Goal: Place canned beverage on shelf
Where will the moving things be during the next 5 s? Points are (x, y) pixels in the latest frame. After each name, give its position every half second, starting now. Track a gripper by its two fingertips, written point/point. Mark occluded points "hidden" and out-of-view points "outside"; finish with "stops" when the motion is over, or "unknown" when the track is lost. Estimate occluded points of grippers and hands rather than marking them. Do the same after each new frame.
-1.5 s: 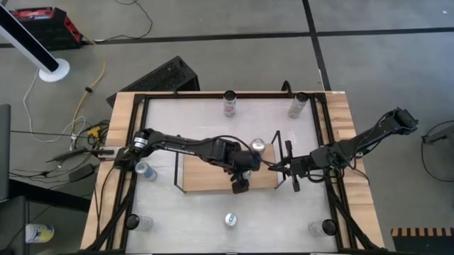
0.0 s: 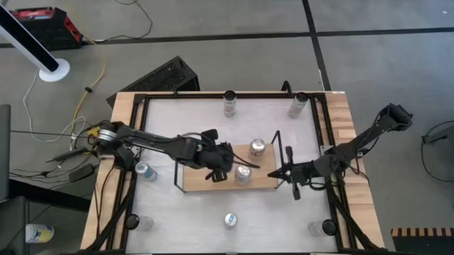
wide silver can: (243, 174) (243, 174) (243, 174) (246, 174) (248, 173) (250, 173) (252, 173) (256, 174) stops
robot's left gripper: (225, 154)/(225, 154) (230, 158)/(230, 158) (237, 164)/(237, 164) (239, 169)/(239, 169) (240, 170)/(240, 170) (241, 172)/(241, 172) (243, 171)/(243, 171) (248, 171)/(248, 171) stops
robot's right gripper: (267, 177)/(267, 176) (248, 196)/(248, 196) (243, 185)/(243, 184) (250, 178)/(250, 177) (260, 184)/(260, 184) (262, 185)/(262, 184) (260, 180)/(260, 180) (261, 183)/(261, 182) (259, 185)/(259, 184) (255, 185)/(255, 184) (255, 184)/(255, 184)

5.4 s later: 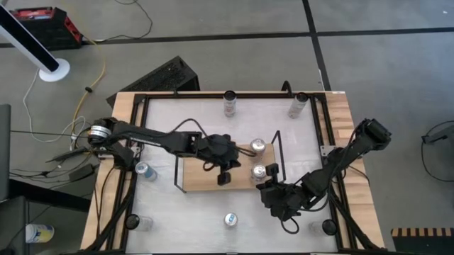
slim blue and silver can: (231, 220) (231, 220) (231, 220) (231, 220) (231, 220) (231, 220) (231, 219) (232, 212) (234, 182) (234, 170) (234, 170)
robot's left gripper: (240, 167)/(240, 167) (220, 209)/(220, 209) (223, 218)/(221, 223) (236, 213)/(231, 230) (240, 215)/(233, 232) (238, 212)/(231, 228) (237, 213)/(231, 227) (238, 209)/(232, 220) (241, 173)/(235, 183) (242, 161)/(237, 171) (240, 164)/(235, 174)

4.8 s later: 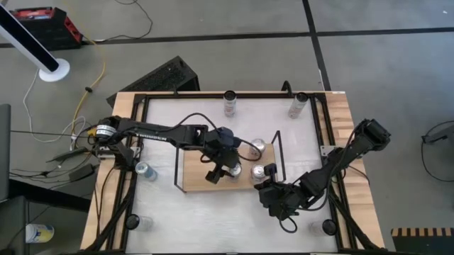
robot's left gripper: (241, 164)/(235, 174) (241, 160)/(235, 174) (246, 163)/(239, 180) (243, 149)/(246, 167) (228, 148)/(236, 164) (231, 152)/(240, 167) (233, 154)/(242, 169) (233, 156)/(242, 171) (234, 158)/(242, 174) (235, 163)/(240, 173) (239, 153)/(241, 164)

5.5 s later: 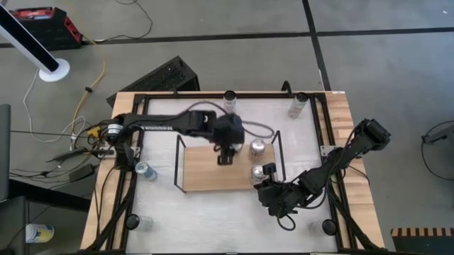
robot's left gripper: (238, 140)/(238, 151) (239, 139)/(238, 149) (238, 136)/(237, 146) (236, 138)/(235, 148) (236, 137)/(235, 149) (239, 131)/(239, 145) (206, 138)/(208, 152) (166, 150)/(171, 163) (148, 161)/(153, 173) stops

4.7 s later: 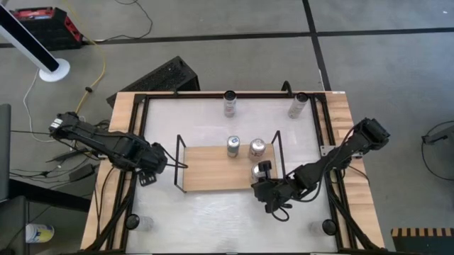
slim blue and silver can: (146, 171) (146, 172) (148, 184) (155, 191) (164, 197) (172, 203) (173, 203) (173, 203) (174, 203) (173, 203) hidden
robot's left gripper: (147, 159)/(151, 172) (146, 160)/(150, 173) (140, 163)/(145, 175) (143, 167)/(148, 179) (163, 179)/(171, 188) (160, 179)/(165, 190) (158, 178)/(162, 189) (164, 186)/(169, 196) (166, 196)/(173, 205) (163, 201)/(169, 212) (167, 205)/(174, 215)
robot's right gripper: (251, 185)/(251, 185) (251, 185)/(251, 185) (251, 185)/(251, 185) (251, 185)/(251, 185) (251, 187)/(251, 186) (231, 212)/(231, 212) (211, 221)/(211, 220) (226, 211)/(226, 211) stops

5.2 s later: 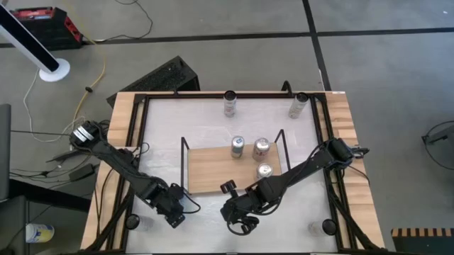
slim blue and silver can: hidden hidden (177, 188) (176, 187) (172, 186) (160, 169) (156, 133) (170, 120) (189, 115) (193, 113) (193, 116)
robot's left gripper: (165, 207)/(173, 216) (159, 194)/(168, 204) (162, 187)/(169, 197) (163, 186)/(170, 196) (159, 188)/(165, 196) (152, 175)/(158, 182) (159, 144)/(164, 150) (168, 126)/(172, 134) (189, 117)/(192, 126) (192, 119)/(194, 128) (192, 120)/(193, 129)
robot's right gripper: (227, 211)/(226, 210) (227, 211)/(226, 210) (227, 211)/(226, 210) (227, 210)/(227, 210) (227, 210)/(227, 210) (229, 209)/(229, 209) (234, 203)/(234, 202) (259, 206)/(259, 206) (236, 209)/(235, 209) (210, 200)/(210, 199) (205, 196)/(205, 195)

